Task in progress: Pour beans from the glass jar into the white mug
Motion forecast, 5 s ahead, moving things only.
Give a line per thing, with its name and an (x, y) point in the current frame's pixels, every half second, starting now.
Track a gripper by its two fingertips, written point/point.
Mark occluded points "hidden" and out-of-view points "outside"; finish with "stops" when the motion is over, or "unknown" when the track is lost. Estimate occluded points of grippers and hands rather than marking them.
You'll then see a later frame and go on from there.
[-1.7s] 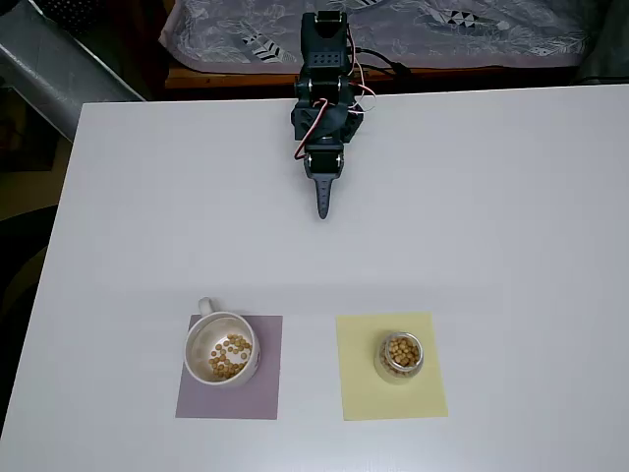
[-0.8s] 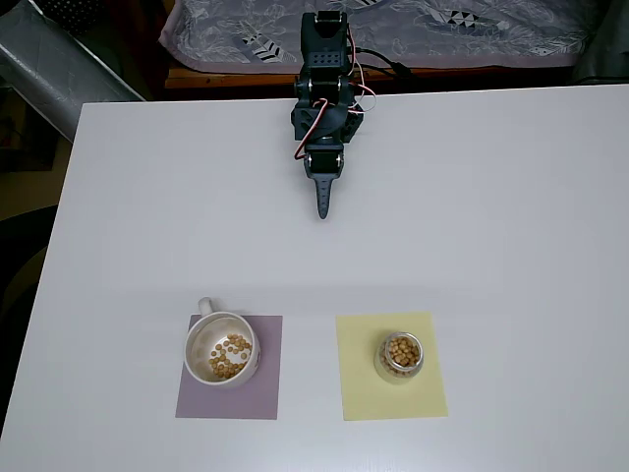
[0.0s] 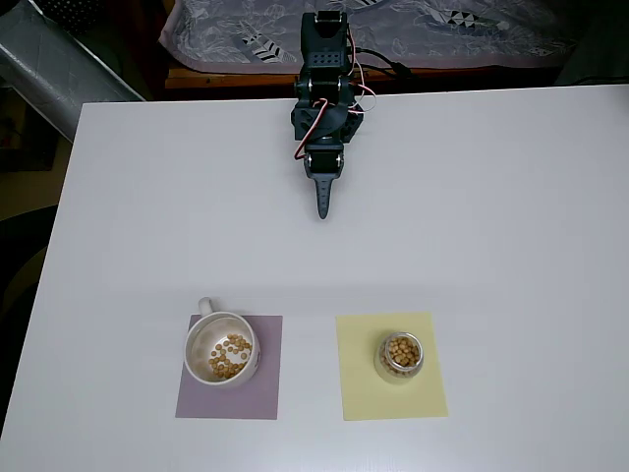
gripper: (322, 220)/(322, 220) (322, 220)/(322, 220) (320, 219)/(320, 219) (313, 212)/(315, 213) (304, 239)/(337, 242) (327, 300)/(385, 298) (372, 329)/(424, 319) (364, 360)/(421, 352) (381, 364)/(448, 350) (398, 386)/(448, 374) (386, 383)/(429, 374)

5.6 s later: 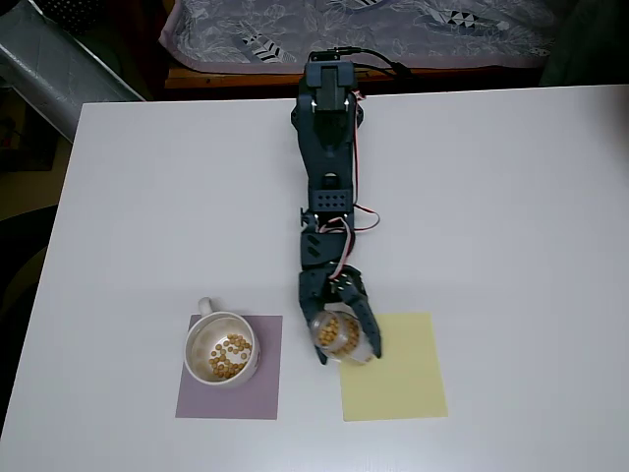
glass jar of beans: (342, 334) (312, 328) (286, 342) (271, 351) (274, 352) (277, 353) (277, 355) (273, 357) (271, 359) stops
gripper: (328, 365)/(371, 363) (300, 354)/(330, 358) (273, 367)/(296, 374) (263, 373)/(273, 383) (279, 370)/(284, 383) (279, 370)/(276, 385) (277, 372)/(264, 388) (277, 374)/(259, 390) (277, 376)/(255, 392) (276, 380)/(248, 394) (275, 381)/(247, 396)

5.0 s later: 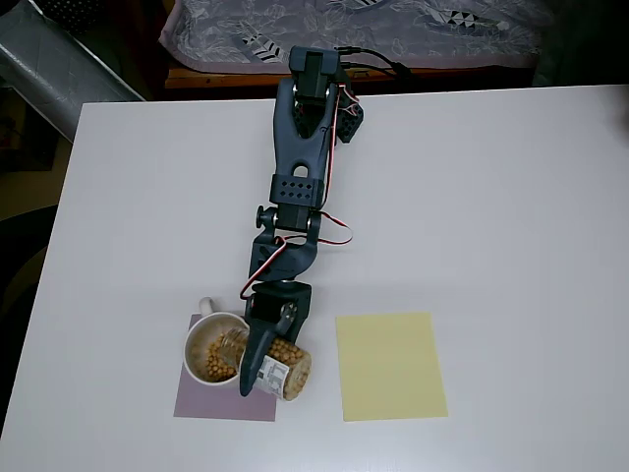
glass jar of beans: (268, 363) (274, 363) (299, 349) (323, 318) (354, 309) (394, 334) (402, 344) (403, 349) (403, 355) stops
gripper: (275, 381)/(247, 396) (278, 380)/(269, 400) (289, 368)/(306, 386) (309, 331)/(348, 336) (344, 329)/(386, 325) (383, 364)/(425, 356) (396, 377)/(436, 368) (376, 377)/(446, 365) (353, 324)/(433, 310) (324, 257)/(351, 247) (314, 229)/(320, 228)

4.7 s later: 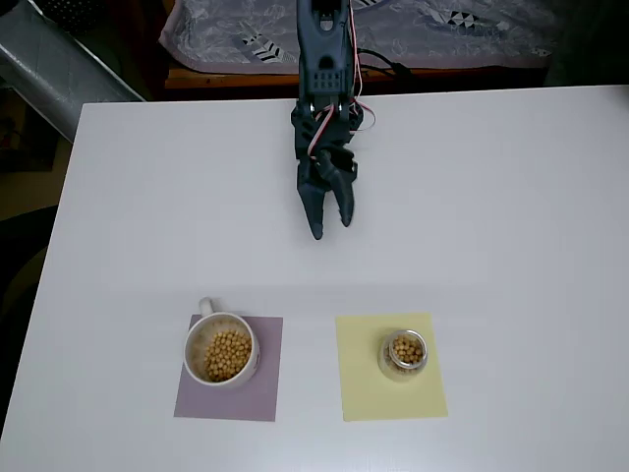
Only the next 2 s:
gripper: (320, 241)/(341, 230) (318, 225)/(319, 226) (322, 220)/(322, 220) stops

